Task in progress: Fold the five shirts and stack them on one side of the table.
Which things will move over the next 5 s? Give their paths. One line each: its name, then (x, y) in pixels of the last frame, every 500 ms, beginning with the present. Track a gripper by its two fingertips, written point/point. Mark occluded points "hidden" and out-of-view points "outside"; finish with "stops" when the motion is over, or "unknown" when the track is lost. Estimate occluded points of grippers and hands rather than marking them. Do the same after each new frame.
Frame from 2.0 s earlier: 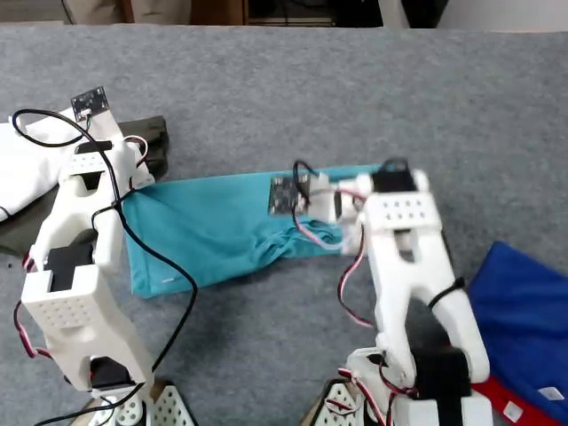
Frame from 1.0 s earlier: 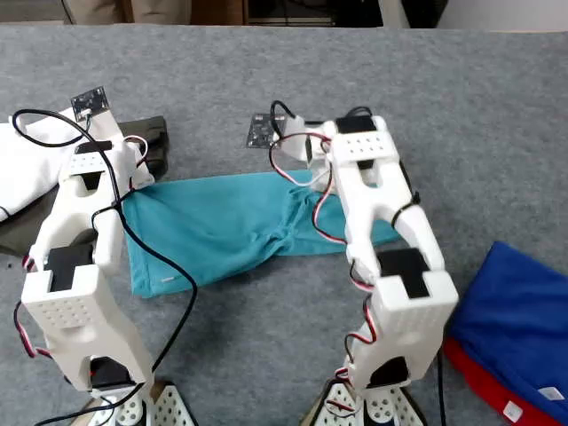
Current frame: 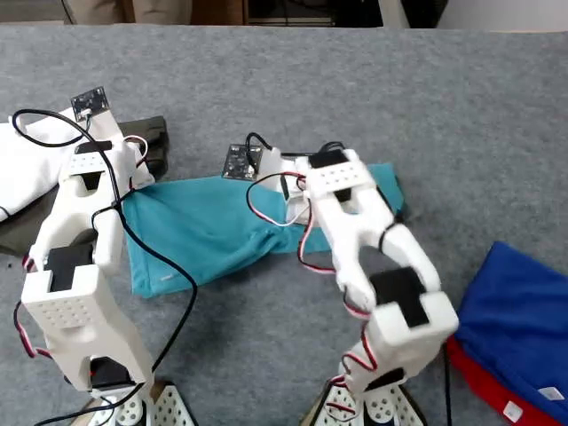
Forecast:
teal shirt: (259, 221) (259, 222) (259, 223) (261, 223) (262, 223) (262, 223) (262, 223) (262, 224) (235, 220) (232, 218) (269, 217)
left gripper: (130, 194)/(122, 197) (130, 194)/(122, 197) (128, 183)/(109, 190) (128, 222)/(103, 222) (142, 239)/(115, 236) (153, 225)/(129, 228) (160, 242)/(136, 244) (150, 243)/(139, 245) (108, 217)/(101, 219) (139, 190)/(132, 192) (262, 199)/(255, 199)
right gripper: (309, 209)/(305, 221) (321, 209)/(316, 221) (366, 214)/(360, 224) (391, 236)/(394, 240) (399, 246)/(406, 248) (384, 251)/(392, 256) (420, 250)/(429, 254) (425, 271)/(434, 273) (425, 279)/(433, 281) stops

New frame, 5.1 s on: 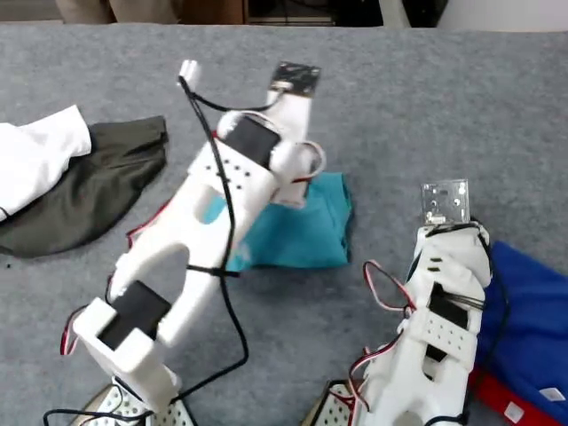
teal shirt: (278, 217) (282, 216) (284, 217) (285, 217) (285, 217) (285, 217) (285, 217) (285, 217) (285, 218) stops
left gripper: (290, 202)/(283, 202) (332, 211)/(325, 211) (354, 203)/(337, 203) (319, 185)/(299, 186) (212, 172)/(194, 173) (151, 191)/(133, 192) (132, 214)/(115, 216) (141, 216)/(124, 218) (146, 217)/(130, 219) stops
right gripper: (424, 280)/(433, 282) (425, 280)/(434, 282) (425, 280)/(434, 282) (421, 279)/(430, 282) (391, 271)/(403, 271) (335, 243)/(346, 239) (280, 205)/(289, 203) (280, 214)/(289, 212) (289, 226)/(298, 223) (311, 241)/(320, 238) (369, 240)/(380, 237)

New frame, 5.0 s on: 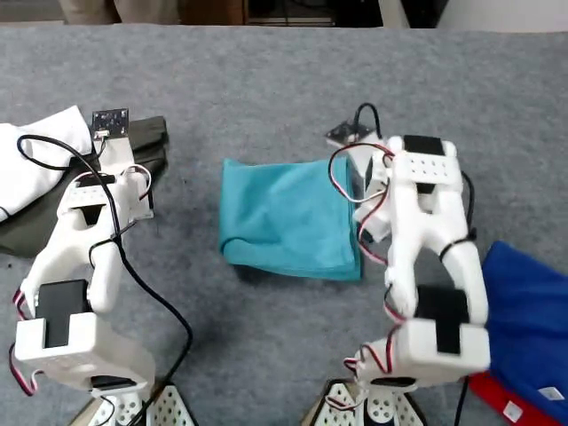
left gripper: (146, 217)/(130, 219) (207, 199)/(185, 207) (248, 188)/(227, 193) (232, 175)/(221, 178) (243, 222)/(224, 227) (241, 256)/(223, 262) (233, 258)/(213, 266) (240, 256)/(221, 262) (238, 265)/(225, 271) (234, 242)/(220, 248) (231, 210)/(214, 218)
right gripper: (369, 240)/(380, 237) (341, 241)/(352, 238) (344, 249)/(354, 247) (344, 249)/(354, 247) (354, 195)/(365, 193) (347, 185)/(358, 182) (344, 169)/(354, 167) (346, 160)/(358, 160) (342, 175)/(353, 174) (344, 166)/(356, 165) (349, 151)/(361, 150)

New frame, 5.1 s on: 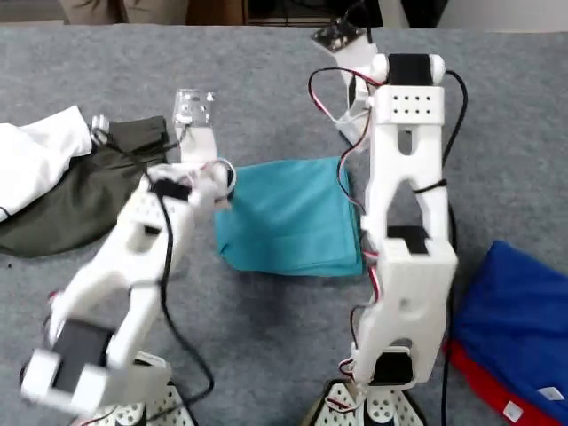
left gripper: (230, 203)/(213, 212) (215, 191)/(201, 198) (164, 172)/(147, 181) (179, 214)/(161, 223) (194, 256)/(175, 264) (206, 281)/(187, 290) (214, 280)/(195, 291) (222, 266)/(205, 276) (227, 268)/(211, 277) (231, 270)/(217, 278) (235, 271)/(221, 279)
right gripper: (350, 147)/(362, 146) (289, 227)/(301, 225) (249, 254)/(259, 251) (250, 223)/(260, 220) (250, 192)/(261, 190) (245, 177)/(256, 174) (232, 185)/(242, 181) stops

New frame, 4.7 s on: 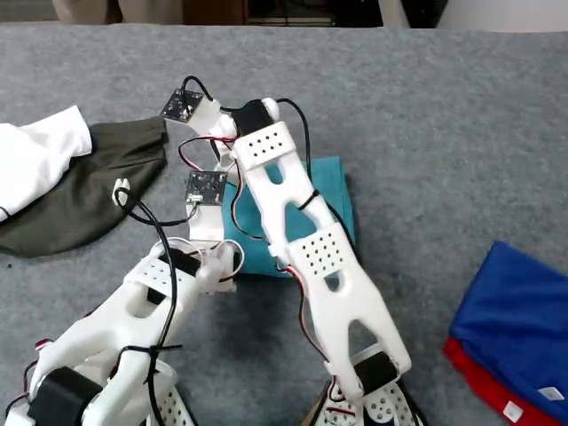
left gripper: (233, 271)/(219, 279) (235, 270)/(223, 277) (237, 271)/(225, 277) (229, 278)/(213, 284) (225, 248)/(209, 256) (222, 209)/(207, 218) (219, 178)/(206, 189) (221, 166)/(201, 180) (222, 163)/(192, 177) stops
right gripper: (233, 185)/(244, 181) (233, 185)/(244, 181) (240, 184)/(249, 180) (240, 182)/(250, 179) (267, 179)/(278, 177) (300, 176)/(312, 173) (337, 202)/(352, 200) (355, 256)/(377, 253) (326, 256)/(352, 251) (315, 248)/(340, 241) (314, 247)/(335, 239)

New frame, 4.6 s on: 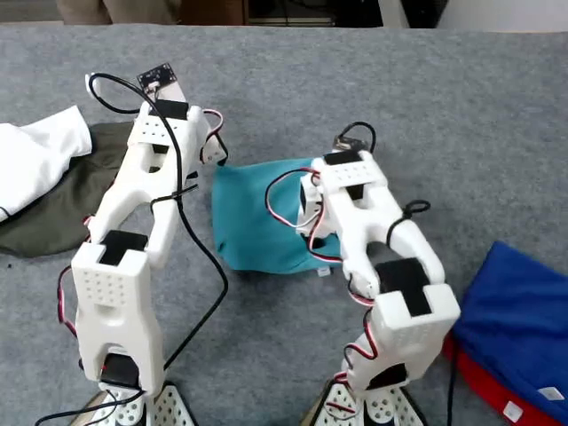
teal shirt: (283, 216) (283, 217) (282, 217) (283, 217) (333, 210) (383, 202) (430, 218) (475, 270) (519, 322) (528, 333) (528, 333)
left gripper: (223, 165)/(193, 178) (223, 166)/(193, 178) (224, 167)/(193, 178) (236, 178)/(208, 188) (283, 179)/(262, 186) (330, 180)/(317, 183) (375, 190)/(365, 193) (418, 214)/(402, 219) (461, 237)/(440, 246) (306, 148)/(283, 158) (184, 77)/(161, 88)
right gripper: (313, 247)/(339, 239) (315, 247)/(335, 239) (316, 247)/(330, 239) (316, 246)/(330, 239) (373, 237)/(386, 231) (430, 227)/(441, 224) (464, 222)/(475, 219) outside outside outside (468, 274)/(480, 279)

